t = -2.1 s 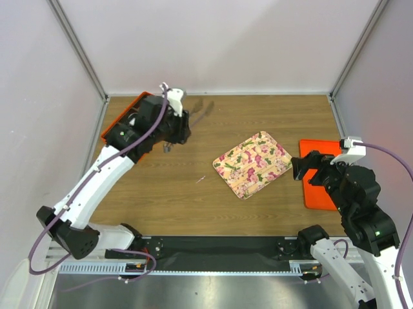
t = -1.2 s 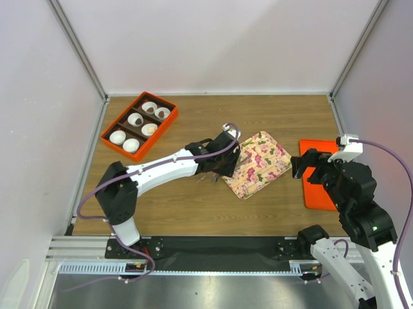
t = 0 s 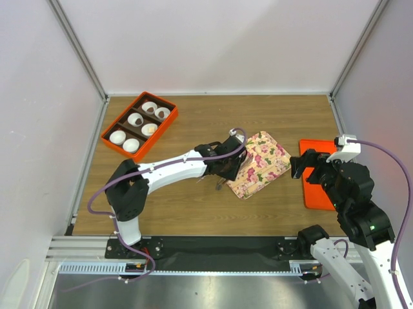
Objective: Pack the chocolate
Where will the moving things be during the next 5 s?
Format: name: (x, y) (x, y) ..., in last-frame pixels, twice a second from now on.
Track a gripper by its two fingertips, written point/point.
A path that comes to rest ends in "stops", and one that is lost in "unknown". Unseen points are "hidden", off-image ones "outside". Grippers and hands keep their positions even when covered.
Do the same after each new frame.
metal tongs: (234, 171) (190, 151) (146, 130) (120, 136) (117, 140) (117, 140) (125, 135) (182, 124) (233, 151) (246, 158) (246, 162)
white chocolate piece: (249, 158) hidden hidden hidden hidden hidden hidden hidden (120, 138) stops
robot's left gripper: (228, 174)/(235, 177) (211, 152)/(219, 155) (147, 136)/(155, 135) (114, 142)/(121, 139) (113, 145)/(120, 142) (112, 145)/(120, 141) (111, 142)/(120, 138) (174, 125)/(184, 126) (229, 160)/(238, 164) (238, 162)/(247, 166) (238, 165)/(247, 169)

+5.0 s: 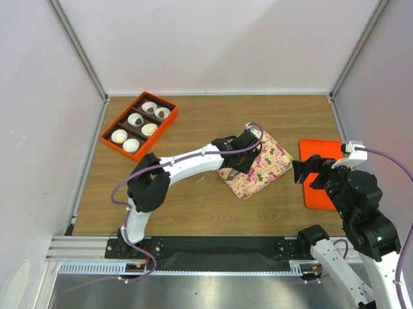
metal tongs: (246, 162) (246, 162) (246, 161) (251, 155) (250, 158) (251, 158) (250, 159) (245, 154) (211, 141) (144, 143) (130, 157)
robot's left gripper: (238, 165)/(247, 169) (240, 165)/(245, 168) (238, 165)/(246, 169) (244, 158)/(252, 163) (243, 160)/(251, 164) (245, 161)/(252, 165) (246, 161)/(252, 164) (244, 161)/(250, 164) (211, 141)/(217, 142) (134, 148)/(141, 146) (125, 164)/(132, 162)

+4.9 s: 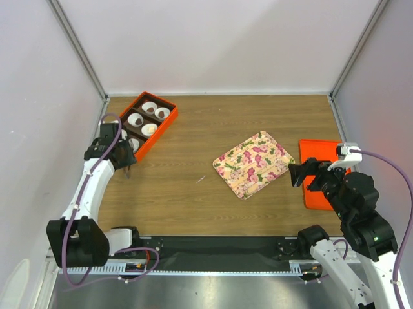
metal tongs: (130, 157) (130, 158) (130, 158) (140, 147) (176, 144) (200, 156) (194, 149) (198, 142) (201, 147) (204, 149) (204, 149)
robot's left gripper: (125, 164)/(132, 162) (126, 162)/(133, 159) (126, 162)/(134, 160) (124, 153)/(133, 150) (176, 146)/(185, 147) (190, 163)/(198, 166) (188, 150)/(196, 151) (193, 145)/(202, 146) (191, 152)/(203, 153) (190, 154)/(210, 155) (193, 145)/(213, 146)
robot's right gripper: (290, 164)/(315, 164) (291, 164)/(315, 164) (291, 164)/(316, 164) (292, 163)/(317, 164) (284, 155)/(307, 164) (296, 145)/(314, 159) (298, 141)/(317, 154) (296, 143)/(316, 155) (294, 146)/(313, 158) (297, 139)/(315, 148) (301, 143)/(310, 146)

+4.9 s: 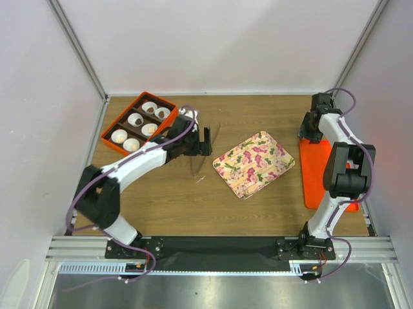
orange box lid: (329, 174) (329, 174) (329, 174) (324, 176) (308, 138) (278, 107) (251, 82) (237, 75) (237, 79) (243, 80) (236, 81)
robot's left gripper: (191, 150)/(211, 150) (189, 140)/(209, 143) (188, 142)/(207, 146) (186, 143)/(205, 146) (180, 134)/(197, 134) (189, 131)/(197, 127) (193, 128)/(195, 117) (200, 125)/(193, 110) (211, 125)/(202, 109) (204, 108)/(202, 104) (201, 95)/(200, 93)
robot's right gripper: (302, 139)/(311, 142) (300, 147)/(308, 149) (300, 150)/(304, 151) (305, 147)/(305, 147) (308, 113)/(308, 113) (259, 82)/(259, 82) (244, 47)/(244, 47) (243, 49)/(243, 49) (241, 61)/(241, 61) (263, 81)/(263, 81) (260, 115)/(270, 113)

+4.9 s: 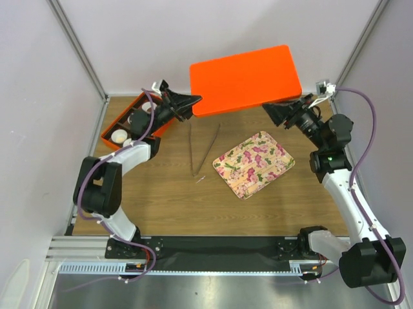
orange box lid: (245, 80) (211, 82) (139, 95) (127, 98) (135, 98) (139, 104) (139, 109) (138, 112) (137, 115) (140, 119) (143, 121)
robot's left gripper: (203, 99)/(202, 97) (182, 92)/(182, 91) (120, 105)/(120, 103) (117, 109)/(116, 107) (122, 109)/(122, 107) (128, 118)/(128, 116) (127, 121)/(126, 119) (126, 126)/(126, 124) (126, 135)/(124, 128) (123, 144)/(123, 131) (110, 153)/(113, 134)
robot's right gripper: (264, 104)/(271, 101) (257, 123)/(268, 121) (250, 127)/(260, 125) (249, 130)/(261, 127) (247, 131)/(259, 129) (246, 134)/(260, 132) (247, 136)/(261, 133) (247, 136)/(261, 133) (248, 138)/(262, 135) stops

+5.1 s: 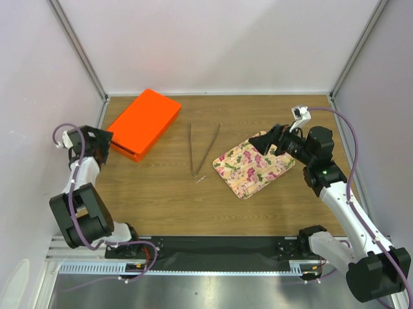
robot's left gripper: (107, 152)/(112, 134) (126, 115)/(142, 107) (148, 114)/(166, 119) (149, 120)/(166, 128) (150, 126)/(167, 133) (143, 128)/(159, 133) (144, 127)/(161, 131) (107, 121)/(124, 113) (89, 134)/(104, 122) (91, 134)/(105, 121) (93, 134)/(107, 122)
robot's right gripper: (250, 139)/(265, 136) (230, 122)/(246, 127) (232, 133)/(250, 137) (239, 128)/(256, 133) (242, 127)/(259, 132) (242, 128)/(259, 133) (239, 124)/(255, 130) (195, 100)/(208, 106) (168, 114)/(180, 117) (165, 119)/(175, 123) (159, 124)/(165, 125)

